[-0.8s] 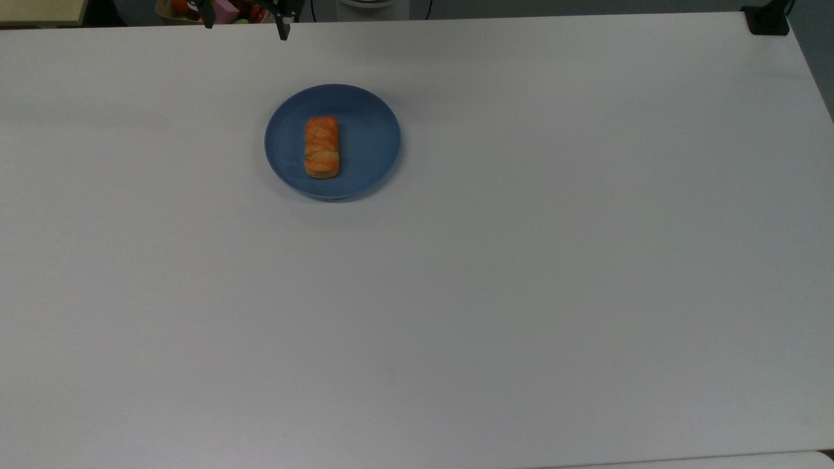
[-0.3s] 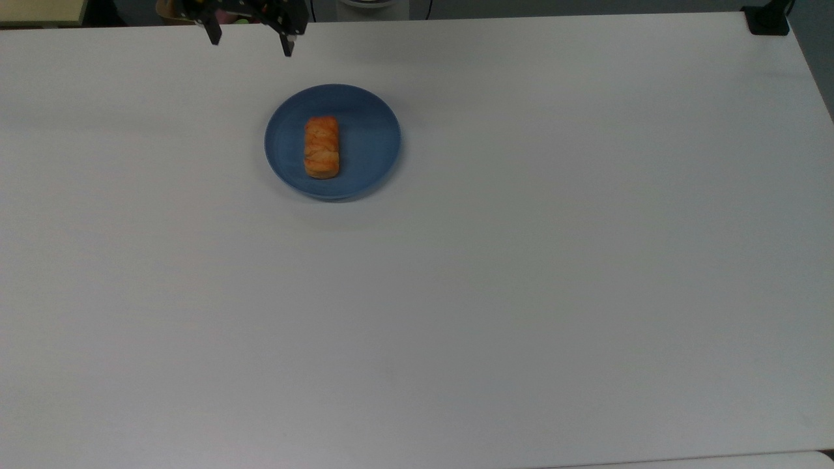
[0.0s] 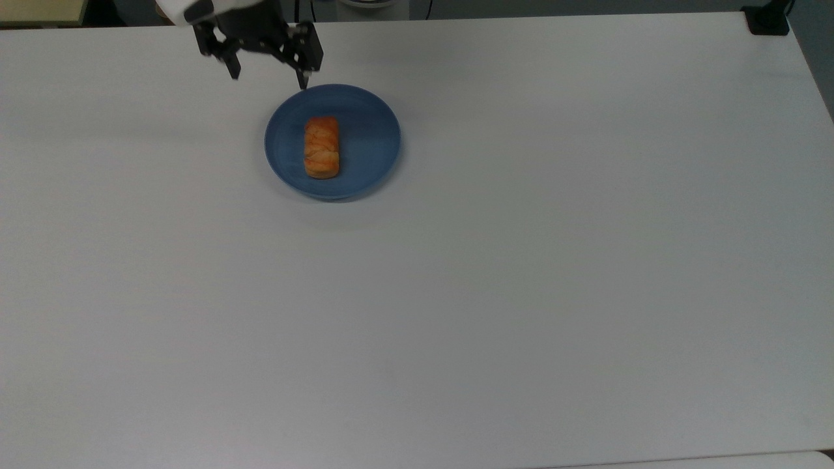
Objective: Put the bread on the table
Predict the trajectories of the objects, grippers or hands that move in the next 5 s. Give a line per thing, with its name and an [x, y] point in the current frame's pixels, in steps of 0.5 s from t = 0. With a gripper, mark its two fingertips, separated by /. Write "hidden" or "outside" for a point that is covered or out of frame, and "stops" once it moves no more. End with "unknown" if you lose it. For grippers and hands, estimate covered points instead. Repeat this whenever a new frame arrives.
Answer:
golden brown bread roll: [322, 147] [322, 147] [322, 147] [322, 147] [318, 136] [294, 105] [237, 61] [101, 22] [51, 71] [73, 127] [61, 139]
gripper: [241, 77]/[302, 88] [262, 127]/[318, 135] [291, 153]/[345, 157] [310, 159]/[333, 160] [316, 156]/[324, 157] [304, 106]/[311, 107] [228, 54]/[236, 55] [103, 14]/[111, 15] [53, 66]/[60, 67] [75, 124]/[81, 125] [60, 136]/[101, 144]

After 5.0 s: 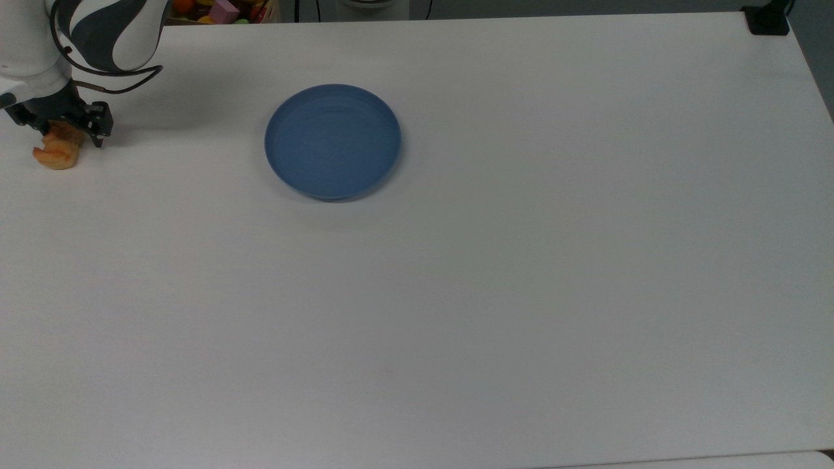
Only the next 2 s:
gripper: [59, 135]/[102, 144] [54, 134]/[109, 145] [51, 133]/[106, 143] [34, 120]/[90, 134] [88, 68]/[147, 81]

